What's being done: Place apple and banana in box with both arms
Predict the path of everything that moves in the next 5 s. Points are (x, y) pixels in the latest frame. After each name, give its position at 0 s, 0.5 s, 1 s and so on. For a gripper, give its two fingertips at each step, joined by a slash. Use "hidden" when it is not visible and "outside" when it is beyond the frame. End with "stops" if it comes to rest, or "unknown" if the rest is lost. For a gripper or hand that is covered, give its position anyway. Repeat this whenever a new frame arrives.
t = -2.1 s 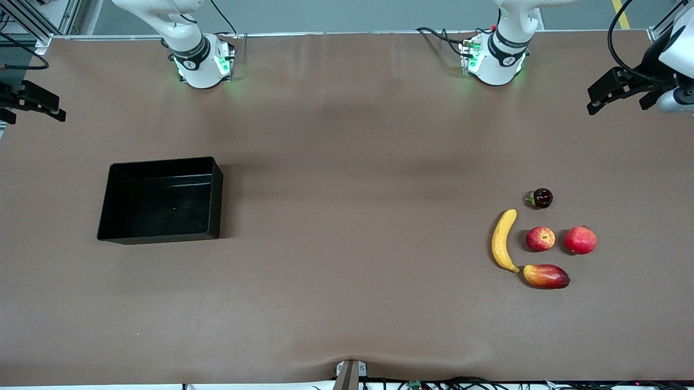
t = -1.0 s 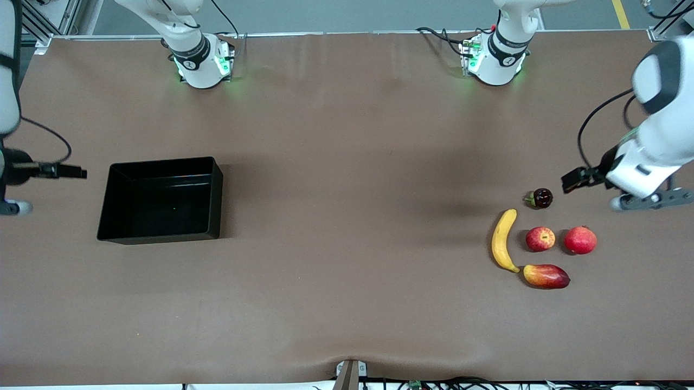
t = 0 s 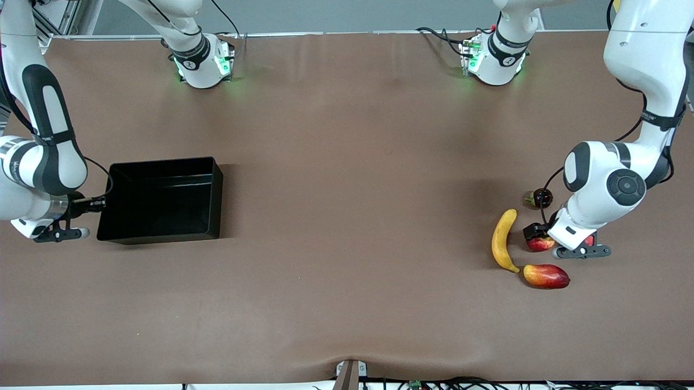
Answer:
black box: (162, 200) (163, 196) (175, 200) (260, 208) (348, 197) (368, 190) stops
red apple: (540, 238) (540, 238) (540, 238) (542, 237) (528, 219) (486, 204) (449, 193) (413, 185) hidden hidden hidden
robot's left gripper: (529, 239)/(560, 238) (531, 240)/(561, 238) (531, 242)/(555, 241) (533, 243)/(557, 243) (520, 219)/(547, 217) (468, 205)/(493, 199) (438, 196)/(461, 188) (399, 185)/(421, 176) (390, 189)/(409, 179) (384, 188)/(403, 179) (386, 194)/(413, 180)
robot's right gripper: (98, 209)/(118, 207) (108, 208)/(110, 208) (119, 208)/(120, 208) (198, 208)/(200, 208) (297, 196)/(299, 196) (314, 191)/(318, 191) (266, 196)/(292, 198) (166, 199)/(199, 207) (56, 155)/(94, 165) (35, 108)/(81, 111) (1, 107)/(56, 110)

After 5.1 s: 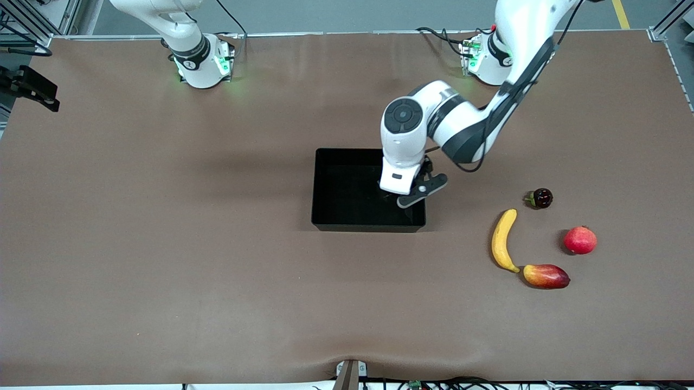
yellow banana: (503, 241) (503, 241) (501, 239) (492, 235) (484, 230) (464, 222) (403, 201) (368, 191) (353, 189) (349, 190) (346, 192)
robot's left gripper: (390, 195)/(418, 180) (462, 223)/(495, 212) (485, 234)/(516, 232) (484, 238)/(508, 238) (491, 240)/(502, 240) (452, 220)/(465, 222) (382, 190)/(395, 192) (347, 190)/(359, 191) (338, 189)/(349, 189) (337, 194)/(348, 194) (333, 193)/(343, 193)
robot's right gripper: (1, 105)/(56, 108) (6, 102)/(56, 103) (13, 102)/(61, 102) stops

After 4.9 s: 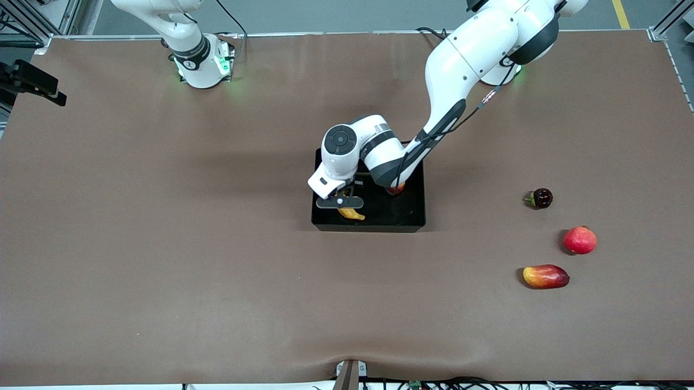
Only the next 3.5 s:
robot's left gripper: (333, 194)/(344, 194) (327, 196)/(350, 196) (354, 212)/(387, 208) (448, 214)/(487, 201) (511, 190)/(556, 178) (569, 157)/(618, 151) (592, 130)/(640, 126) (595, 113)/(644, 111)

